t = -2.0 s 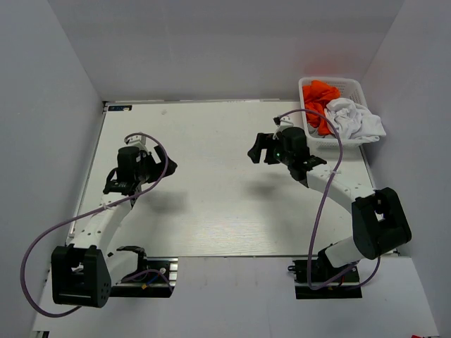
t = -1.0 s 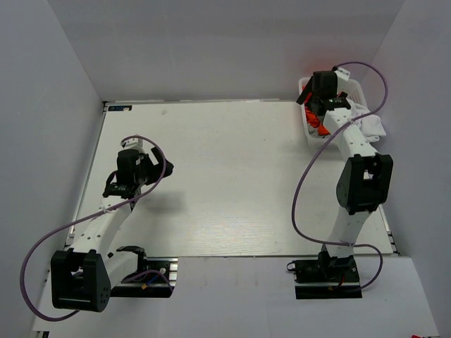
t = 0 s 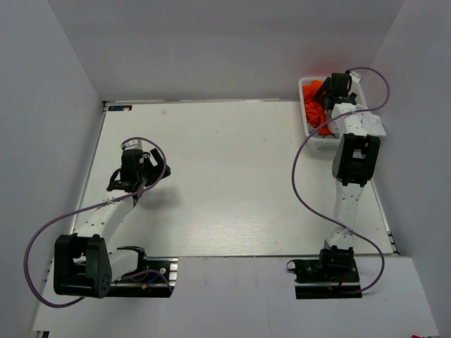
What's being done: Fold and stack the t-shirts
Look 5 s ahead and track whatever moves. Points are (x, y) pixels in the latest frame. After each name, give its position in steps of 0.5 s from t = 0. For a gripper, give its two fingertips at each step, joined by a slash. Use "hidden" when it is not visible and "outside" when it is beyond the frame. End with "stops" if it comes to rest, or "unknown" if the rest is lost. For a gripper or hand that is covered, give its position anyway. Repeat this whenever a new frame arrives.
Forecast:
orange t-shirt: (320, 105) (320, 104) (317, 95) (309, 65) (267, 79) (226, 132) (214, 173) (215, 171) (215, 171) (214, 173) (214, 169)
white t-shirt: (354, 121) (354, 121) (348, 113) (332, 89) (291, 88) (248, 144) (240, 178) (240, 170) stops
robot's left gripper: (149, 177)/(168, 168) (149, 175)/(168, 166) (155, 171)/(173, 163) (154, 164)/(172, 156) (156, 164)/(173, 155) (156, 167)/(172, 158) (159, 176)/(176, 166) (162, 174)/(178, 165) (161, 176)/(178, 167) stops
robot's right gripper: (320, 99)/(336, 109) (330, 104)/(330, 104) (343, 70)/(344, 70) (334, 19)/(334, 19) (297, 2)/(298, 1) (247, 72)/(248, 71) (224, 168)/(229, 167) (234, 149)/(251, 143) (213, 168)/(229, 156) (217, 164)/(218, 164) (209, 146)/(209, 146)

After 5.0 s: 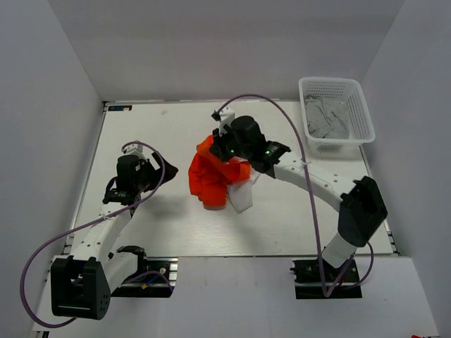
orange t-shirt: (214, 170) (214, 143) (279, 87) (359, 68) (344, 100) (335, 119) stops
robot's left gripper: (160, 178)/(177, 169) (160, 177)/(177, 169) (160, 177)/(177, 169) (160, 180)/(177, 171) (163, 182)/(180, 173) (169, 169)/(186, 161) (183, 169)/(201, 163) (218, 198)/(235, 198) (238, 207)/(248, 209) (226, 207)/(226, 207) (207, 188)/(207, 188)
robot's right gripper: (210, 149)/(210, 149) (223, 88)/(223, 88) outside outside (358, 43)/(358, 43) (338, 100)/(353, 106) (328, 86)/(350, 94) (253, 146)/(272, 144) (233, 154)/(252, 150) (217, 157)/(234, 156) (231, 148)/(231, 148)

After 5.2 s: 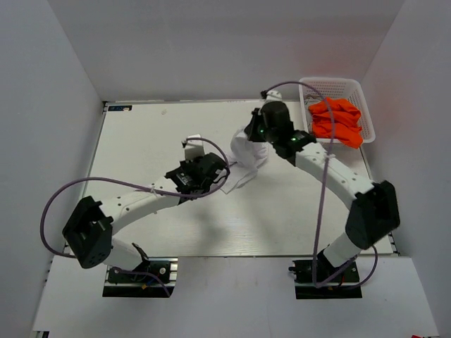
white t-shirt: (242, 160) (235, 148) (241, 143) (237, 157) (227, 173) (223, 168) (221, 169) (211, 182) (210, 185) (210, 183) (209, 175)
robot's left gripper: (198, 170)/(198, 170) (147, 128)/(147, 128) (95, 114)/(95, 114) (171, 108)/(171, 108) (141, 129)/(159, 119) (170, 161)/(190, 154) (165, 167)/(184, 160) (157, 158)/(175, 149) (171, 172)/(189, 163) (177, 191)/(195, 181) (175, 190)/(192, 180)
robot's right gripper: (247, 130)/(247, 130) (312, 98)/(312, 98) (376, 76)/(376, 76) (293, 86)/(293, 86) (260, 129)/(279, 130) (253, 151)/(272, 151) (242, 185)/(260, 186) (230, 220)/(248, 211) (236, 173)/(257, 170) (240, 173)/(243, 173) (244, 151)/(244, 151)

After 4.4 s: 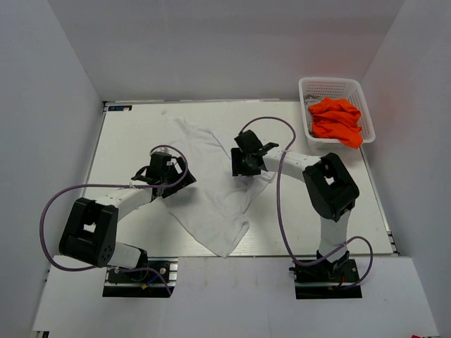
white t-shirt: (210, 185) (209, 177) (208, 169) (208, 163) stops
robot's left gripper: (177, 189)/(194, 180) (176, 191)/(194, 181) (172, 189)/(190, 179) (170, 187)/(190, 179) (172, 152)/(191, 143) (173, 161)/(192, 154) (171, 161)/(190, 154) stops
robot's right gripper: (235, 174)/(248, 174) (243, 163)/(243, 163) (258, 110)/(260, 110) (258, 114)/(277, 118) (259, 124)/(275, 125) (267, 124)/(267, 124) (263, 127)/(270, 129) (257, 119)/(270, 122) (261, 130)/(270, 132) (266, 135)/(266, 135) (283, 134)/(283, 134)

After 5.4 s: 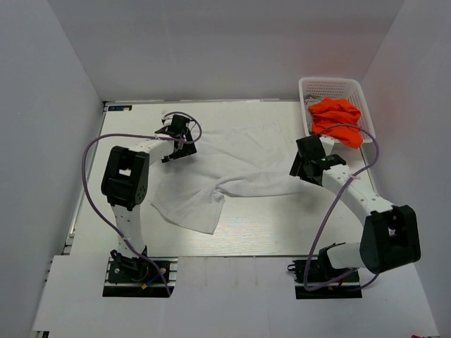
white t-shirt: (218, 170) (218, 170) (217, 163) (216, 153) (216, 144) (216, 144) (216, 144) (216, 144) (217, 144) (219, 150) (221, 155)
robot's left gripper: (169, 159)/(188, 153) (166, 162)/(186, 156) (165, 172)/(184, 166) (166, 143)/(185, 138) (171, 145)/(191, 140) (183, 203)/(203, 199) (190, 201)/(194, 201) (189, 199)/(189, 199) (184, 199)/(184, 199) (172, 197)/(172, 197) (151, 215)/(173, 204)
robot's right gripper: (298, 174)/(317, 180) (270, 154)/(291, 158) (258, 160)/(278, 161) (263, 149)/(282, 151) (272, 146)/(292, 148) (281, 155)/(300, 160) (280, 160)/(295, 164) (288, 158)/(294, 160) (291, 159)/(291, 159) (295, 171)/(296, 171) (289, 182)/(309, 189)

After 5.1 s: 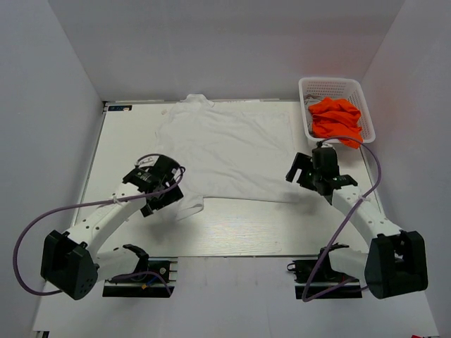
white t-shirt: (221, 155) (221, 155) (220, 153) (217, 148) (217, 148) (217, 148) (217, 148) (218, 147) (218, 146) (222, 141) (222, 133)
robot's left gripper: (153, 211)/(175, 200) (167, 154)/(186, 145) (158, 147)/(175, 138) (154, 144)/(171, 136) (157, 193)/(175, 180) (162, 218)/(172, 209) (170, 204)/(170, 204) (170, 195)/(170, 195) (171, 188)/(171, 188) (172, 155)/(172, 155) (168, 131)/(168, 131)
robot's right gripper: (287, 176)/(307, 183) (270, 152)/(289, 158) (263, 136)/(281, 141) (265, 134)/(284, 138) (279, 148)/(300, 155) (282, 162)/(301, 170) (283, 178)/(303, 185) (282, 180)/(295, 187) (287, 180)/(287, 180) (286, 159)/(286, 159) (285, 139)/(285, 139)

